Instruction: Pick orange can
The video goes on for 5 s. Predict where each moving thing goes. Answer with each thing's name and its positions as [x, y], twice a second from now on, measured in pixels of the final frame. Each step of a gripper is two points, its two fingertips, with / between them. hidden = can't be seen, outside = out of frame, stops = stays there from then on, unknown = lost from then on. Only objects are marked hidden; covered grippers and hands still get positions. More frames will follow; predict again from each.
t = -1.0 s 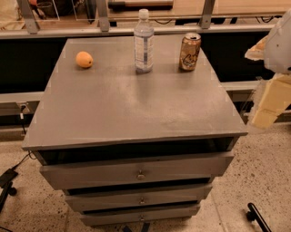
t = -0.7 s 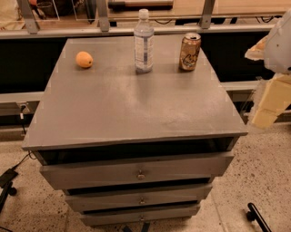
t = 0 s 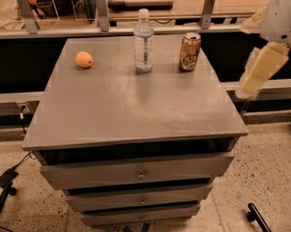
robot gripper: [240, 94]/[242, 83] [231, 68]/[233, 59] [228, 65]/[231, 56] [214, 51]/[218, 44] [206, 46]/[211, 39] [202, 45]/[207, 39] [198, 45]/[204, 39] [194, 49]/[200, 43] [191, 53]/[196, 48] [184, 56]/[190, 49] [178, 61]/[184, 53]

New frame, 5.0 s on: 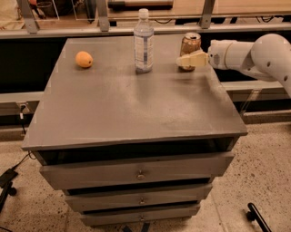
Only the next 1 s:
robot gripper: [178, 61]/[184, 53] [176, 58]/[182, 51] [175, 56]/[180, 49]

